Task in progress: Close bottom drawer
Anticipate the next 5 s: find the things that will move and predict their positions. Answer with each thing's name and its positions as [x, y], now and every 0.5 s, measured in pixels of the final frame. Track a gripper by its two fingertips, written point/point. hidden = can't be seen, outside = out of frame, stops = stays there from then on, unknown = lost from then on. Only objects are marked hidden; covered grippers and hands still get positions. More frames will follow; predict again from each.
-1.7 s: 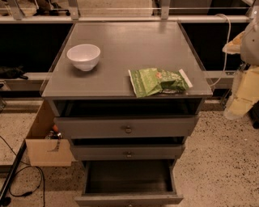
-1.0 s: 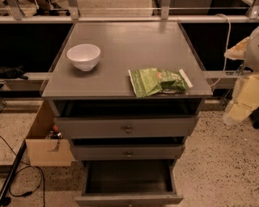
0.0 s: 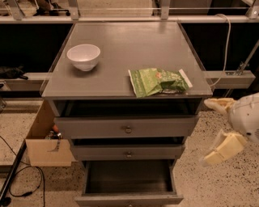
robot gripper with yellow fingers: [205, 102]/[202, 163] [203, 102]/[200, 164] [201, 103]/[197, 165] [195, 121]/[189, 178] [190, 139]/[181, 192] [185, 153]/[175, 202] [181, 158]/[170, 203] [179, 164]/[168, 205] [178, 169]/[170, 205] [176, 173]/[169, 205] [173, 179]/[167, 205]

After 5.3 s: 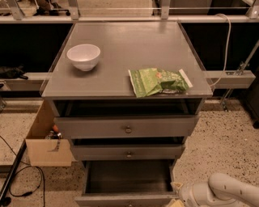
robot gripper with yellow fingers: [171, 184]/[165, 205] [167, 190]/[162, 205] [163, 196]/[159, 205] [160, 200]/[158, 205] [157, 203]/[157, 205] [157, 203]/[157, 205] [157, 203]/[157, 205] [156, 203]/[157, 205] [156, 205]/[157, 205] stops

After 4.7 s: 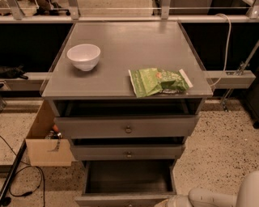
grey drawer with round knob: [129, 184] [129, 184] [129, 181] [129, 178] [129, 174] [129, 171] stops
robot gripper with yellow fingers: [155, 205]/[155, 205] [155, 205]/[155, 205] [155, 202]/[153, 205] [157, 195]/[149, 205] [158, 188]/[146, 205] [155, 192]/[145, 205] [150, 195]/[147, 203] [147, 194]/[149, 197] [145, 186]/[146, 190] stops

